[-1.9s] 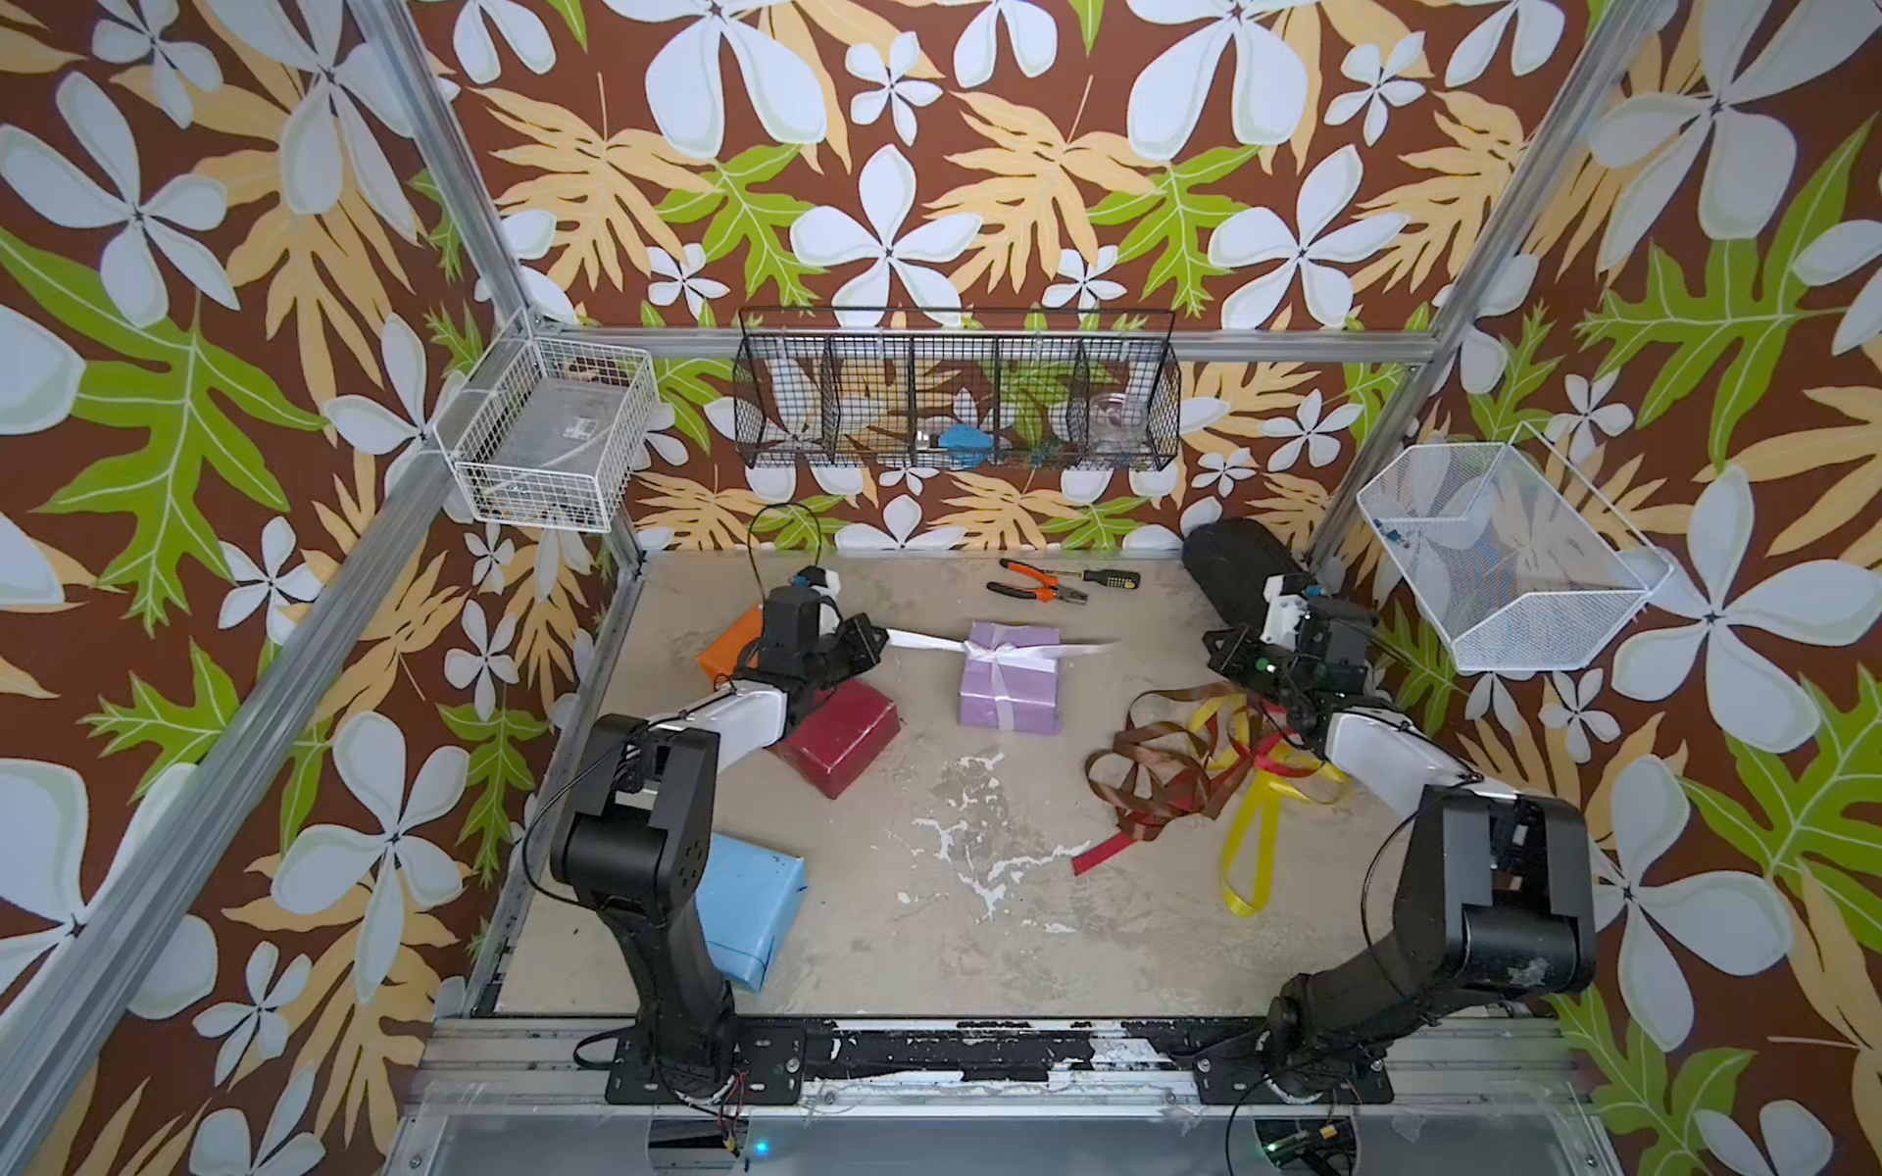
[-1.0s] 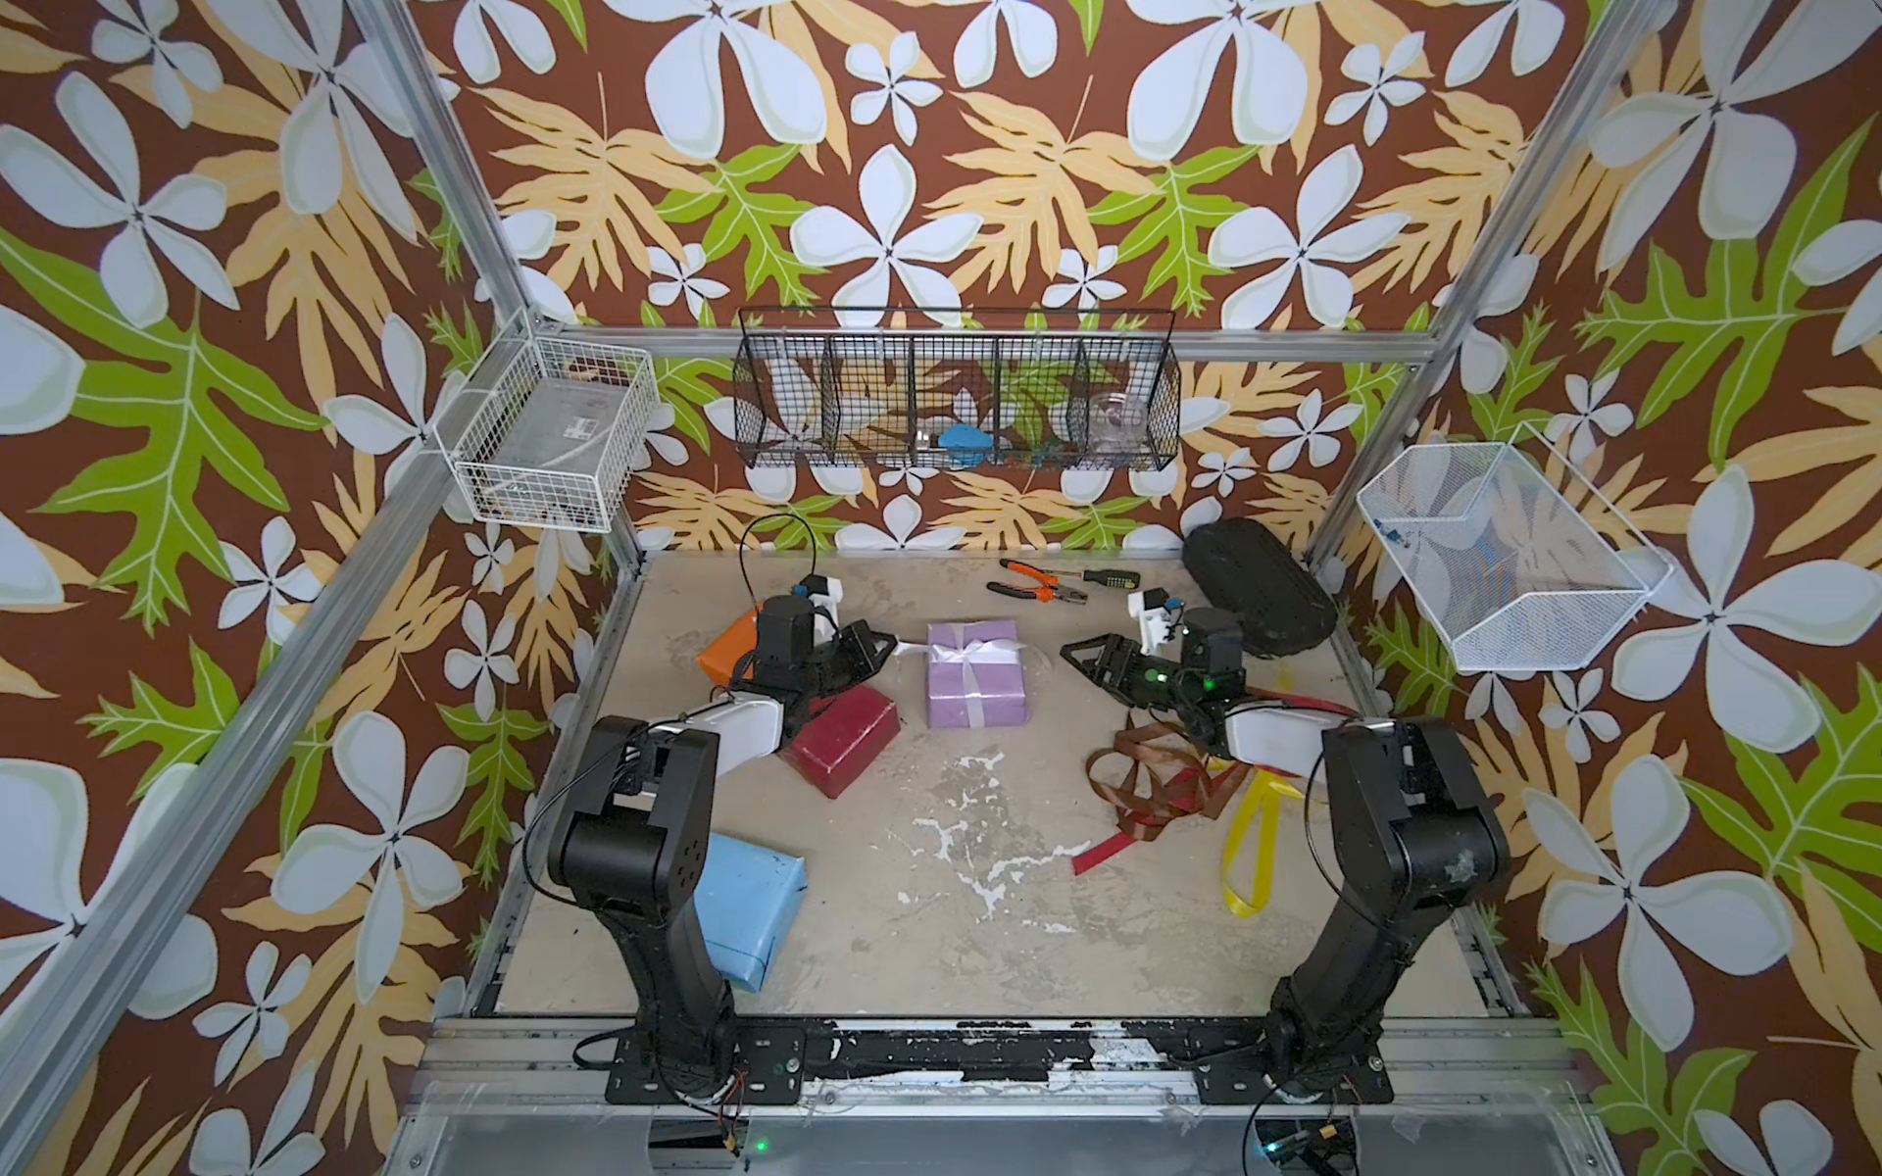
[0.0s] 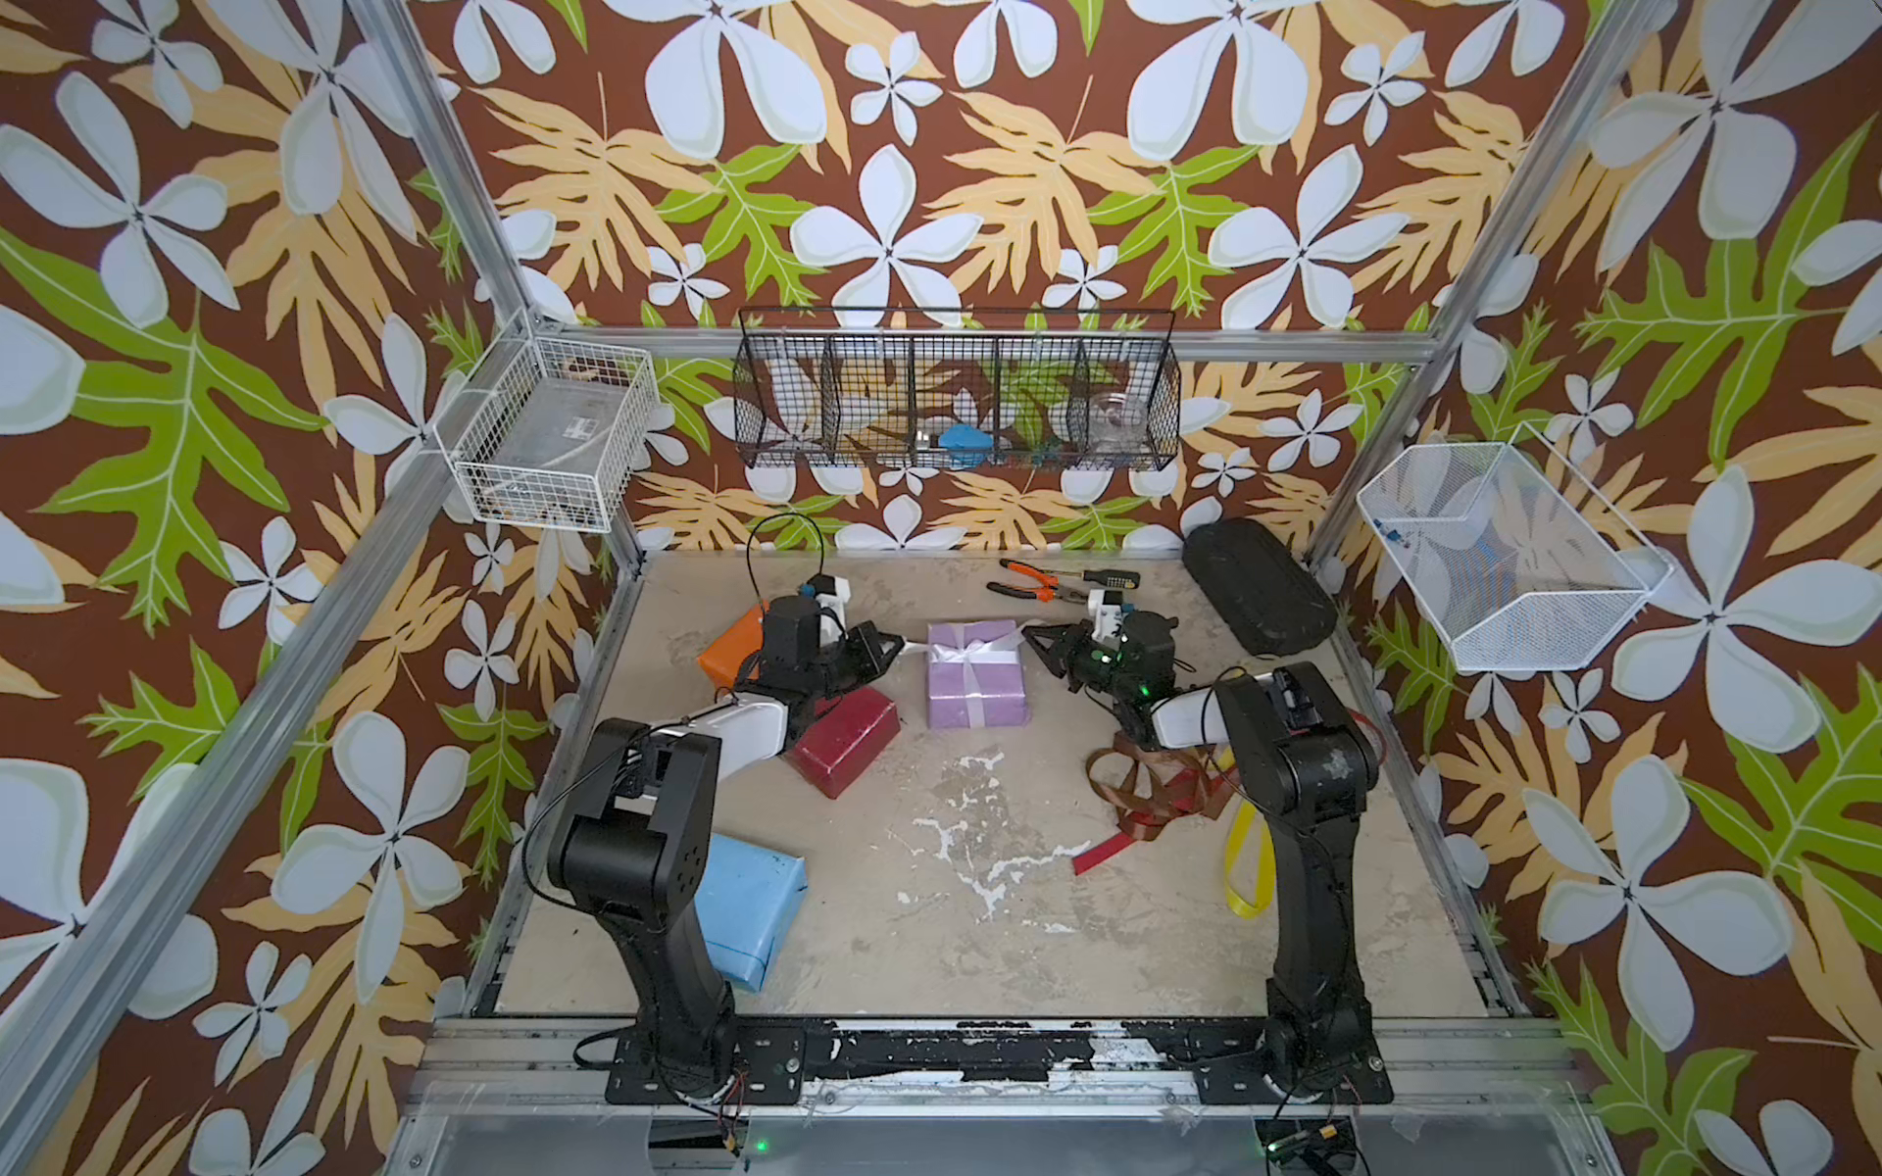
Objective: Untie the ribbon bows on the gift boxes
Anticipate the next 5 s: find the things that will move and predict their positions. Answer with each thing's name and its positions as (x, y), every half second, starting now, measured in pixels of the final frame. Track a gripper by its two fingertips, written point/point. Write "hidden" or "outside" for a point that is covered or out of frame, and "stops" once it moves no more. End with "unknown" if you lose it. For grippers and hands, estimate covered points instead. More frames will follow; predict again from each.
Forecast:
white ribbon: (973, 661) (985, 653) (988, 656) (985, 664) (985, 664) (985, 664) (987, 683) (988, 690) (992, 693) (988, 697) (982, 729)
robot's left gripper: (901, 641)/(902, 640) (876, 635)/(877, 635) (827, 645)/(828, 644) (815, 644)/(855, 616) (891, 574)/(938, 558) (963, 590)/(1004, 582) (957, 646)/(1001, 639) (920, 659)/(974, 655) stops
robot's right gripper: (1024, 630)/(1024, 631) (1090, 629)/(1091, 630) (1157, 646)/(1158, 647) (1150, 635)/(1173, 660) (1055, 665)/(1091, 670) (1030, 700)/(1065, 698) (1008, 679)/(1029, 677) (990, 685)/(1006, 683) (974, 676)/(980, 677) (981, 666)/(977, 664) (974, 756)/(986, 750)

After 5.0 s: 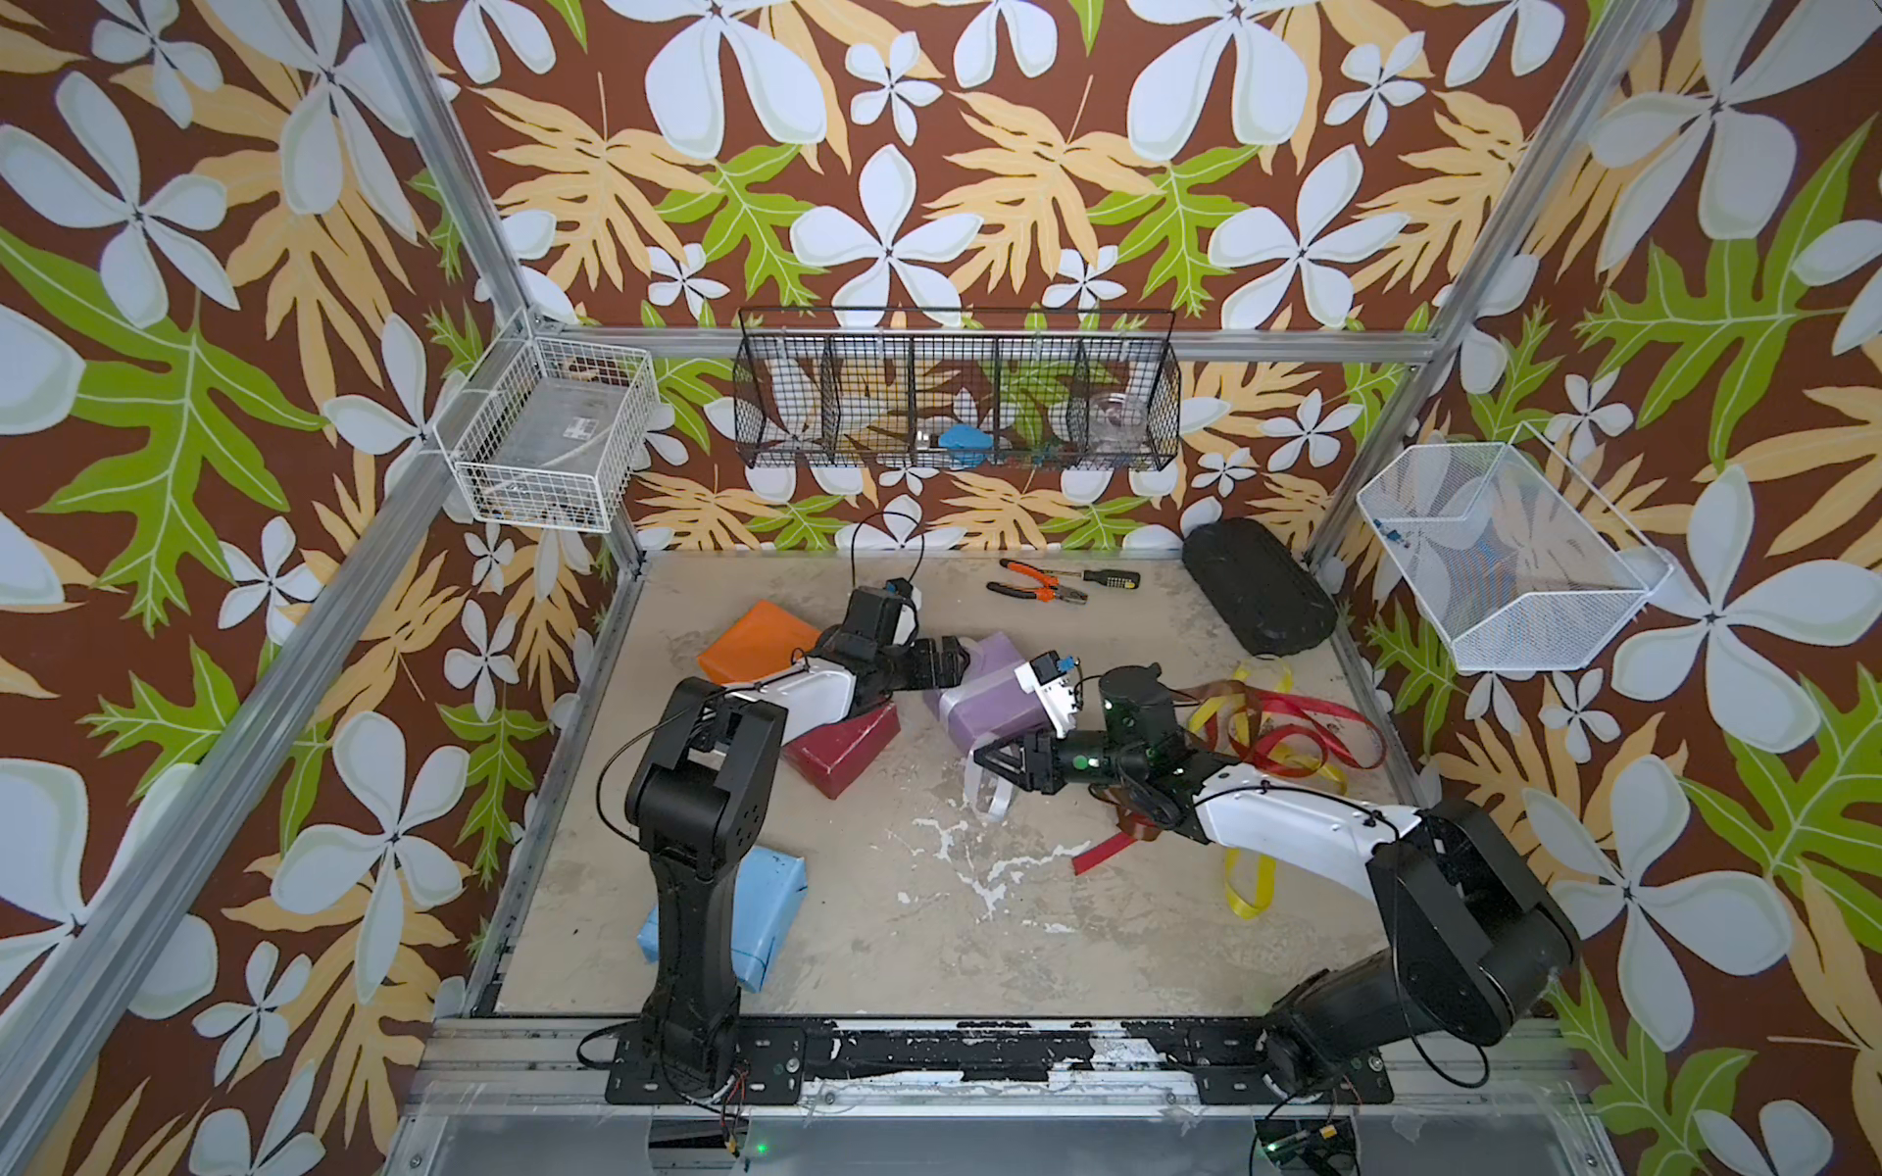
robot's left gripper: (914, 665)/(968, 660) (914, 675)/(969, 667) (930, 684)/(972, 685) (948, 657)/(964, 658) (917, 642)/(941, 643) (973, 645)/(995, 647) (928, 645)/(951, 643) (943, 629)/(967, 627) (951, 671)/(972, 668) (940, 709)/(961, 704) (938, 714)/(957, 710)
robot's right gripper: (974, 756)/(986, 750) (1035, 757)/(1087, 748) (1020, 771)/(1068, 761) (1015, 776)/(1062, 767) (1013, 776)/(1058, 768) (1013, 777)/(1055, 771) (1010, 776)/(1051, 770) (1022, 765)/(1047, 763) (1036, 726)/(1060, 728) (1043, 691)/(1073, 691) (1002, 709)/(1020, 707)

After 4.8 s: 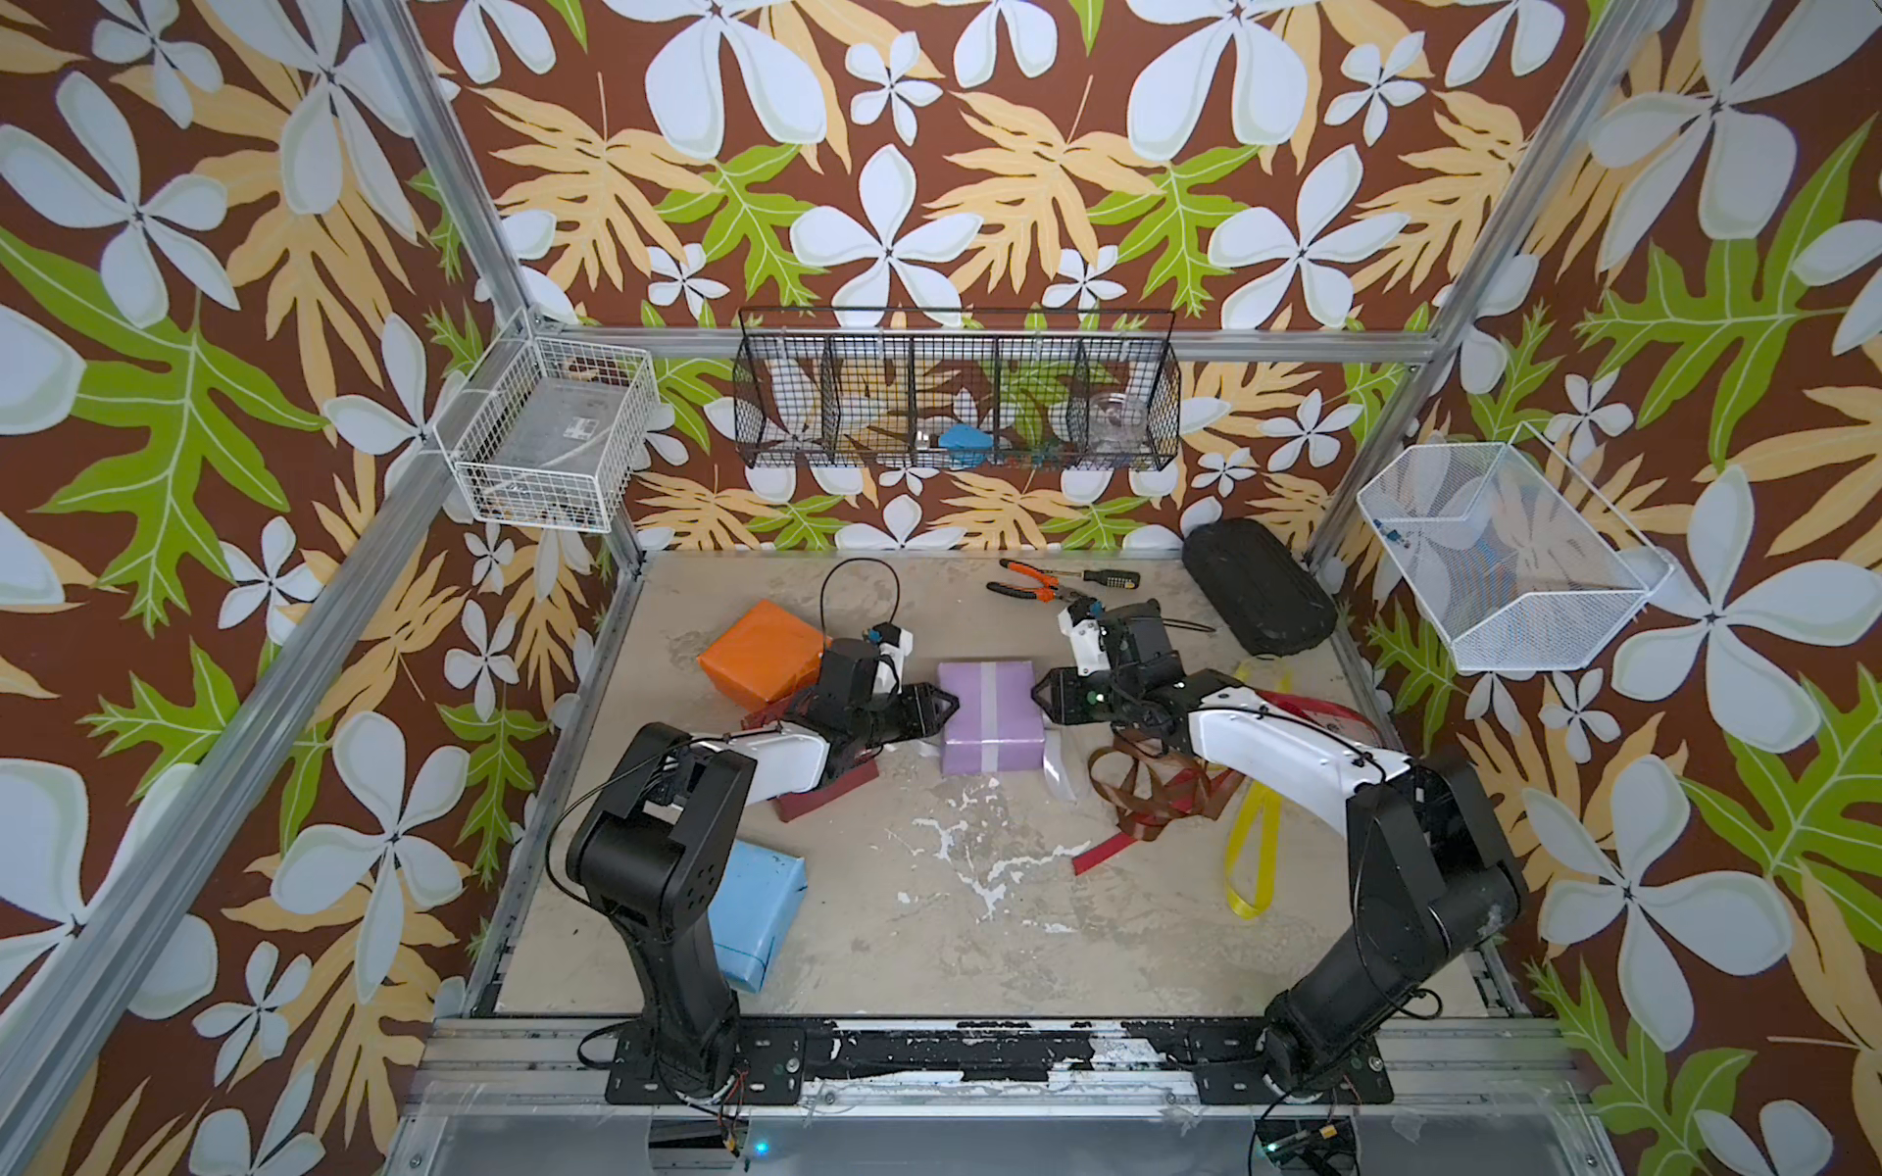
white ribbon: (994, 735) (996, 737) (997, 738) (997, 740) (987, 736) (988, 717) (991, 694) (994, 676) (1007, 650) (1042, 609) (1081, 564)
robot's right gripper: (1032, 693)/(1055, 692) (977, 707)/(994, 706) (963, 699)/(970, 699) (975, 695)/(976, 696) (973, 683)/(973, 684) (978, 648)/(978, 649) (989, 577)/(989, 577) (1000, 535)/(1001, 535) (1024, 472)/(1024, 473) (1096, 391)/(1096, 391) (1147, 330)/(1147, 330)

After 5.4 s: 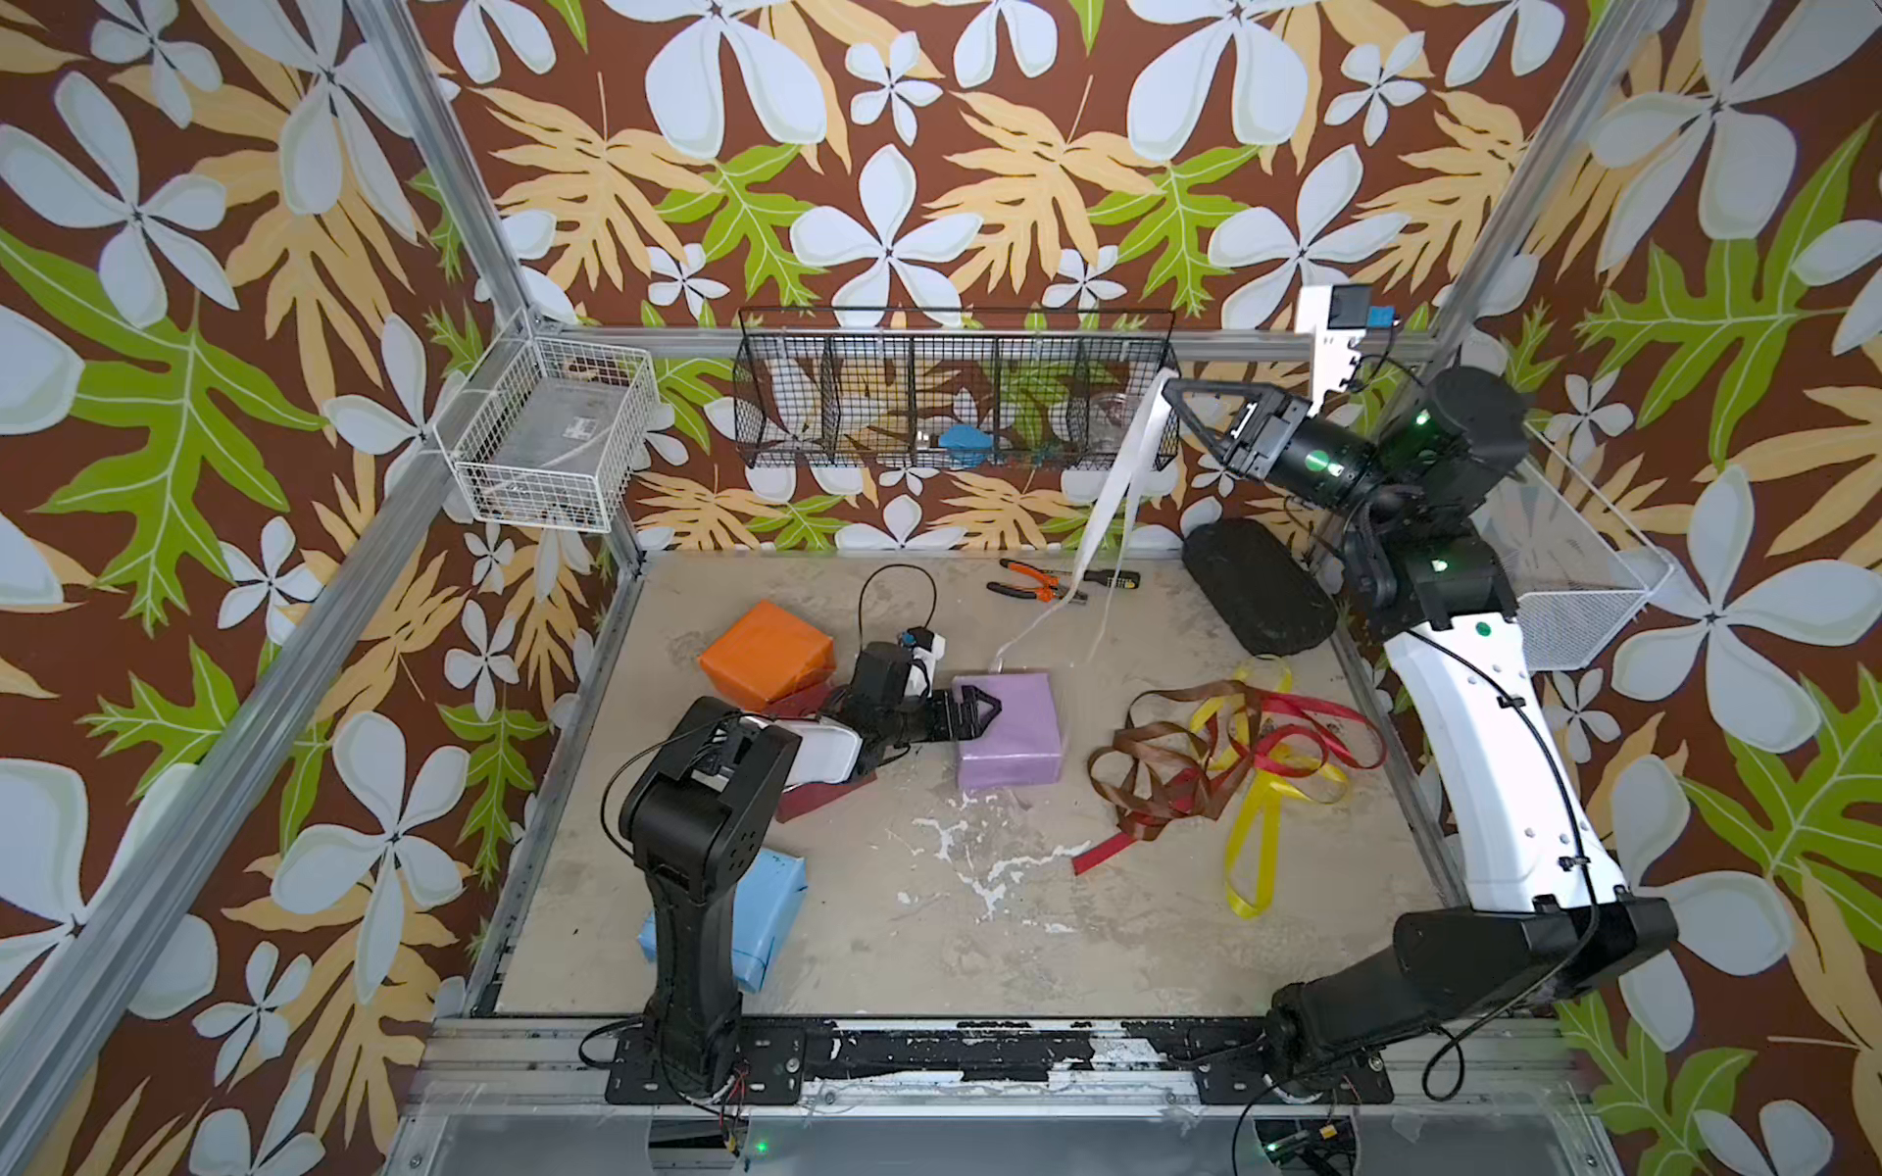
white ribbon: (1112, 529) (1133, 667) (1114, 694) (1117, 694) (1116, 695) (1115, 697) (1124, 698) (1143, 695) (1158, 689) (1169, 685) (1181, 686)
robot's left gripper: (947, 714)/(996, 710) (948, 714)/(997, 710) (945, 714)/(995, 710) (935, 714)/(987, 710) (939, 715)/(989, 711) (940, 715)/(989, 711) (939, 715)/(989, 711) (941, 716)/(990, 712) (944, 714)/(992, 710) (947, 713)/(994, 708) (902, 682)/(964, 678)
robot's right gripper: (1166, 386)/(1166, 386) (1206, 546)/(1208, 547) (1162, 694)/(1187, 704) (1113, 728)/(1161, 737) (1034, 807)/(1065, 817) (1030, 797)/(1031, 798) (1079, 754)/(1080, 754) (1216, 705)/(1217, 706) (1145, 705)/(1199, 716) (1027, 745)/(1054, 741) (962, 779)/(980, 772)

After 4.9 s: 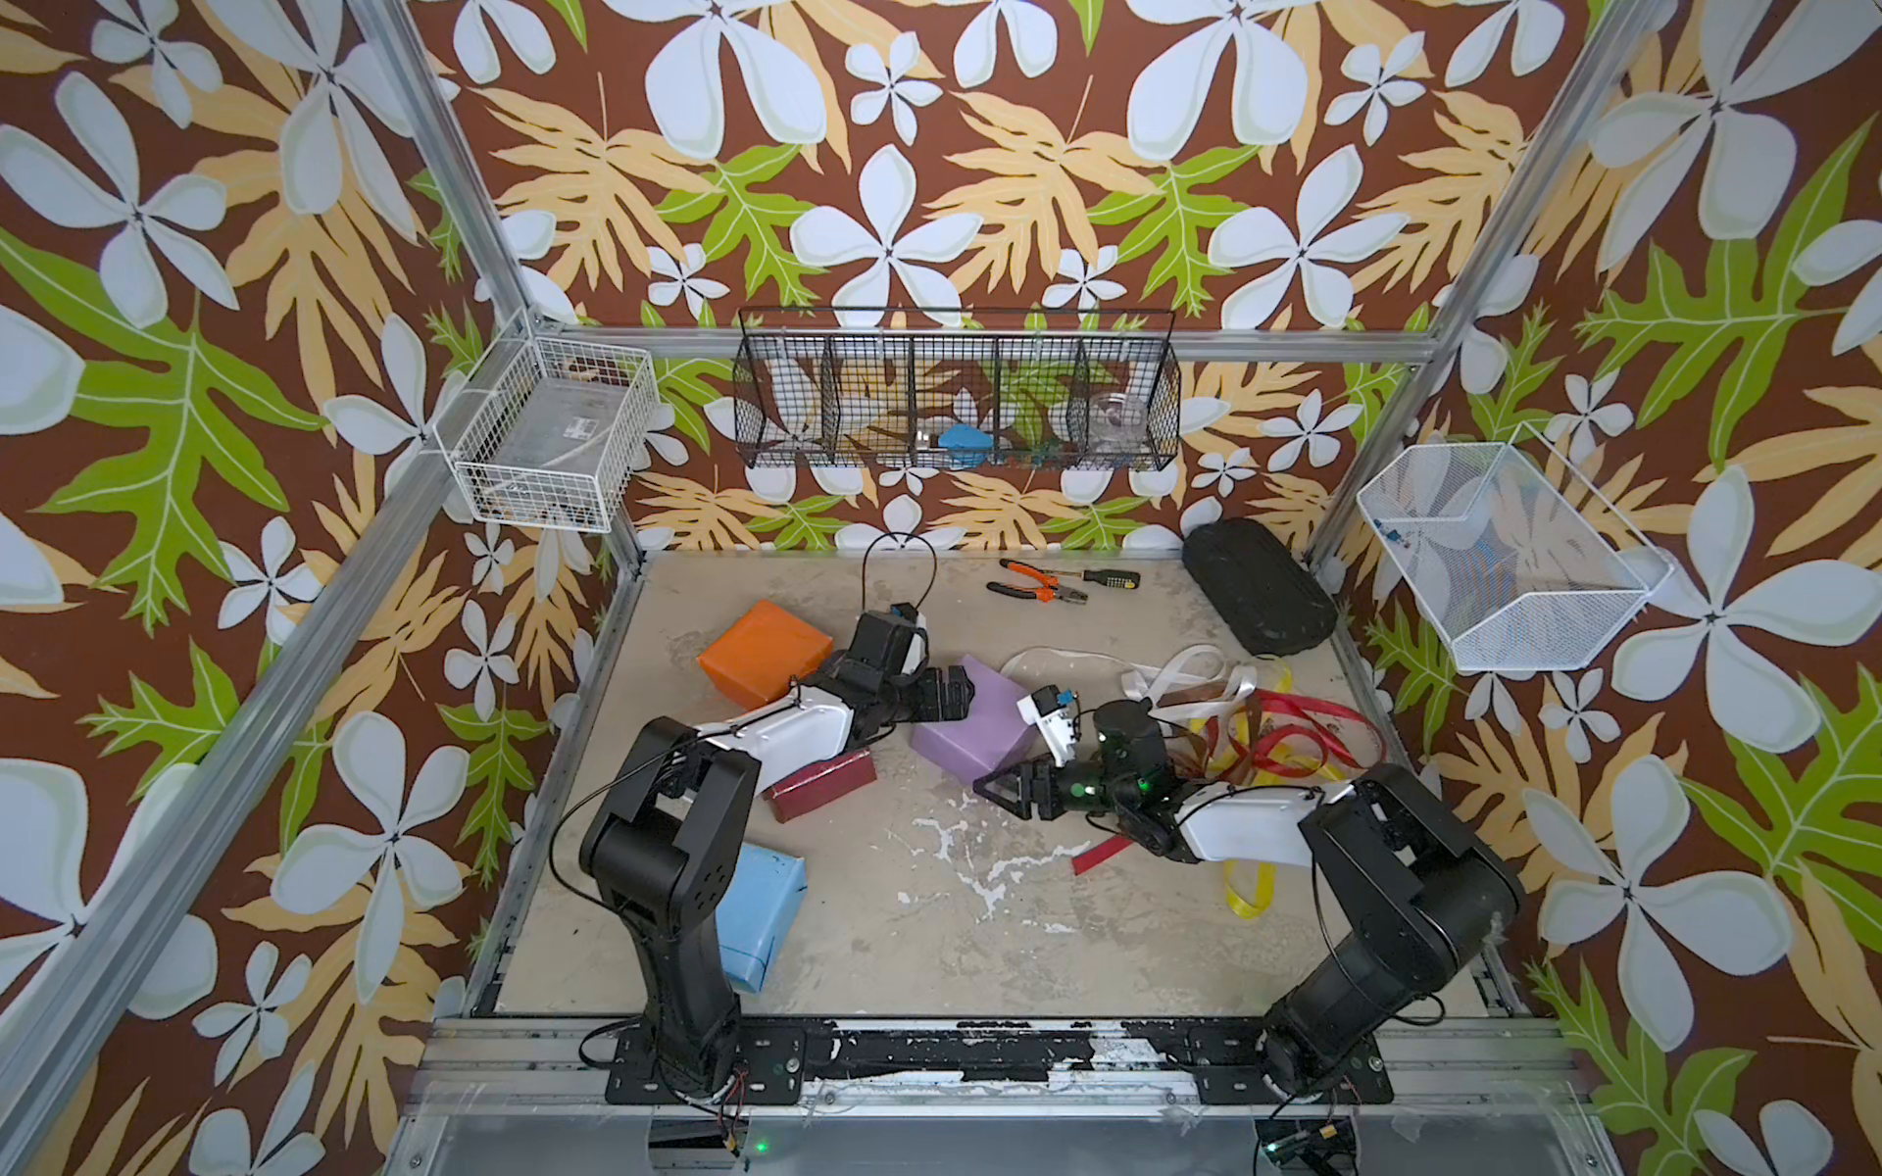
robot's right gripper: (976, 785)/(995, 778) (1012, 681)/(1040, 675) (1043, 644)/(1077, 649) (1046, 655)/(1075, 648) (1051, 656)/(1068, 651) (1059, 677)/(1085, 670) (1043, 677)/(1078, 666) (1083, 661)/(1085, 661) (1180, 644)/(1181, 644) (1211, 605)/(1234, 613) (1154, 681)/(1218, 695)

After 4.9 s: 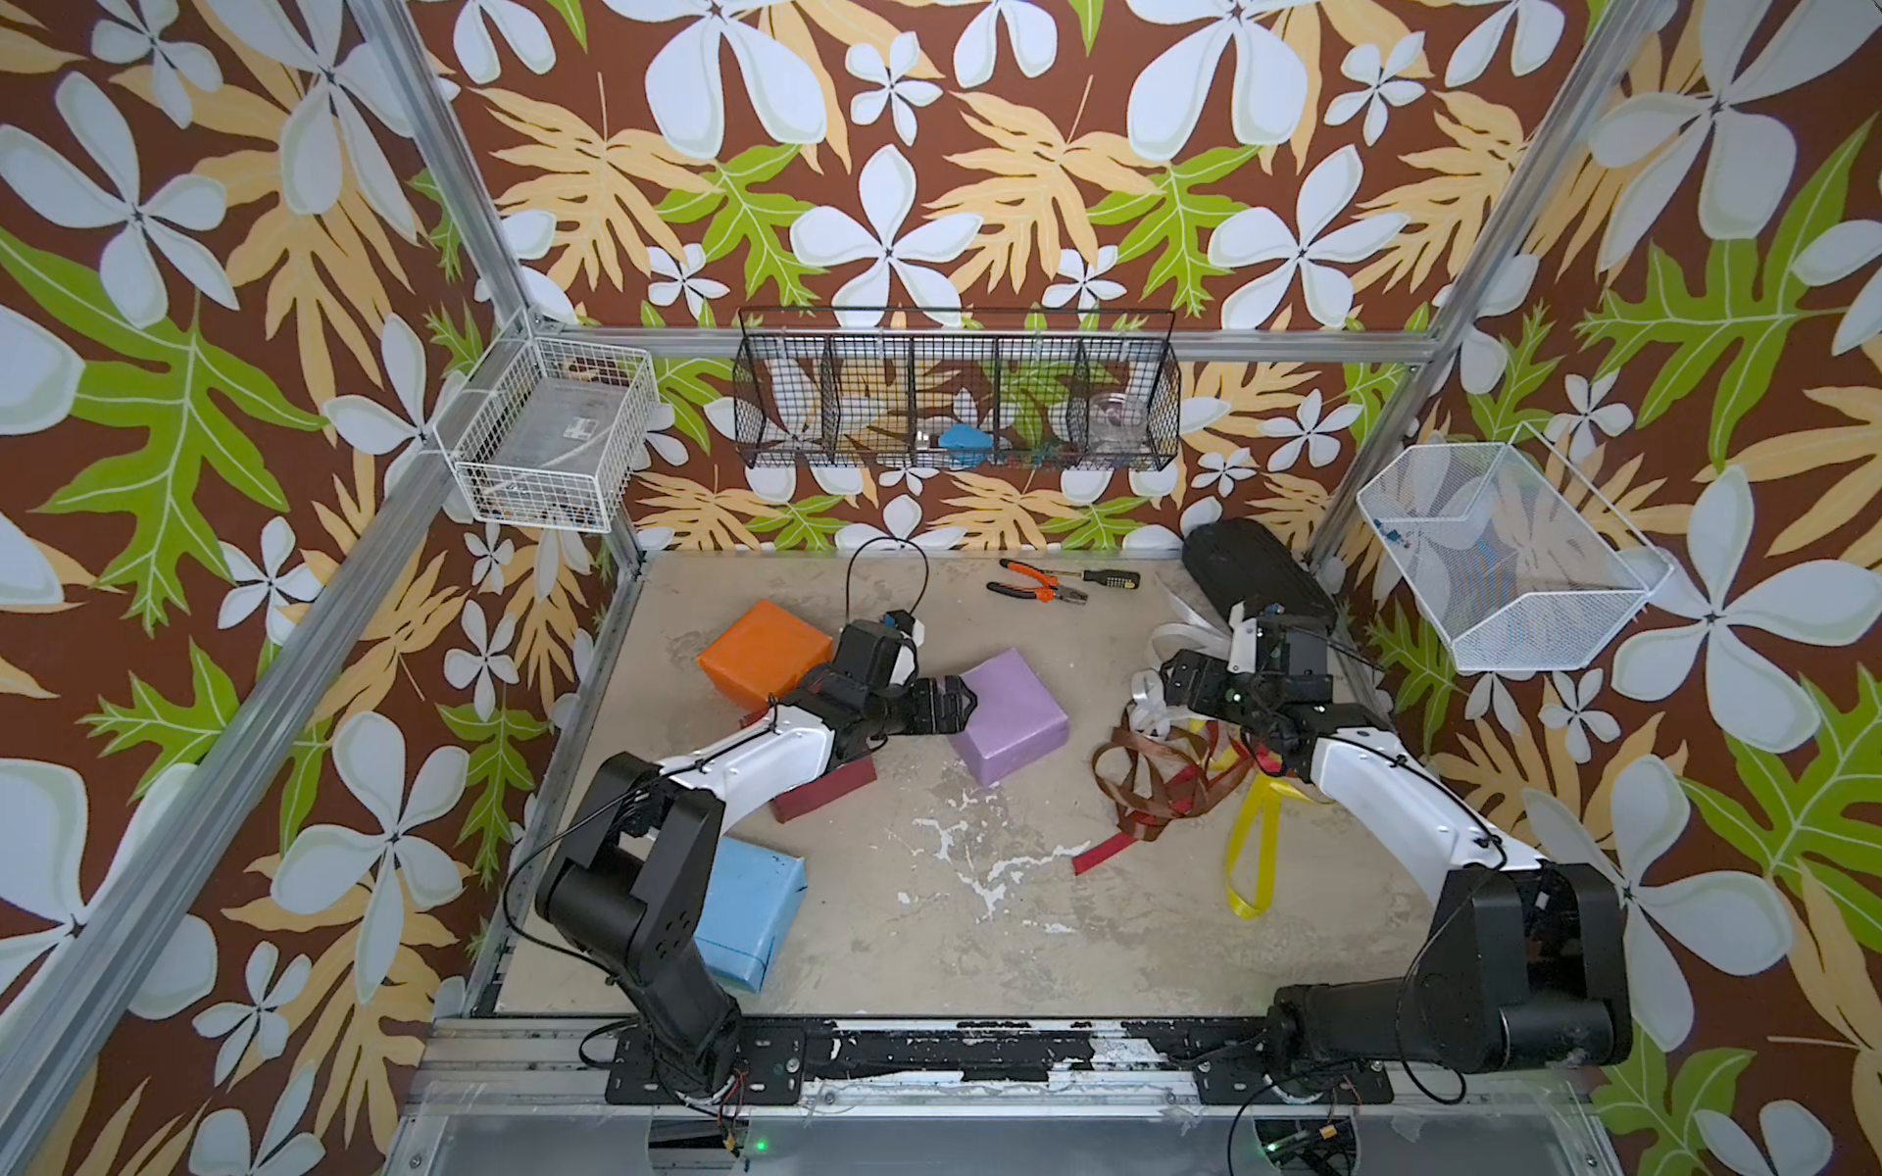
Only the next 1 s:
robot's left gripper: (917, 704)/(976, 701) (802, 663)/(872, 655) (685, 739)/(759, 715)
robot's right gripper: (1164, 669)/(1228, 687) (1166, 723)/(1238, 718) (1202, 728)/(1277, 731)

